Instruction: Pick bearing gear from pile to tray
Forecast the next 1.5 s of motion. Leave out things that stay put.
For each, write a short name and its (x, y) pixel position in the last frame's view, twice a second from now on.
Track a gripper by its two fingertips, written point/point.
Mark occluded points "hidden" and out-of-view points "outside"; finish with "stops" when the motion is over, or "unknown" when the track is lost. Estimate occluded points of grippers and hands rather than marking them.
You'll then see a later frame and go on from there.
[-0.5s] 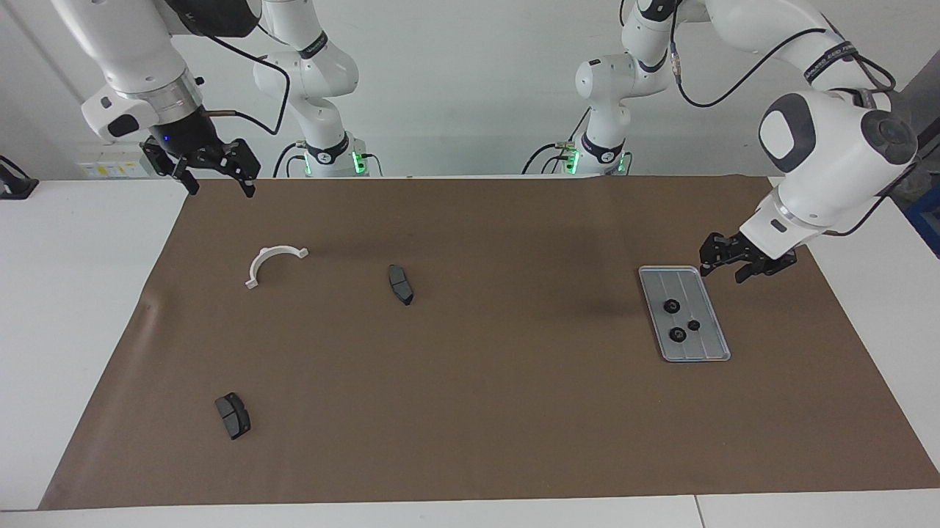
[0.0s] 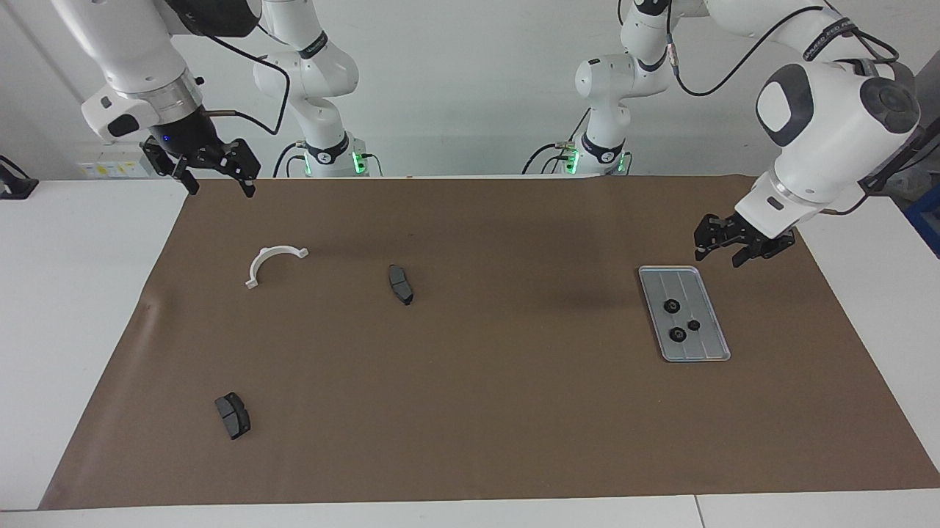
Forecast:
robot's left gripper: (688, 219)/(725, 224) (689, 214)/(739, 219) (696, 220)/(747, 225) (697, 221)/(748, 227)

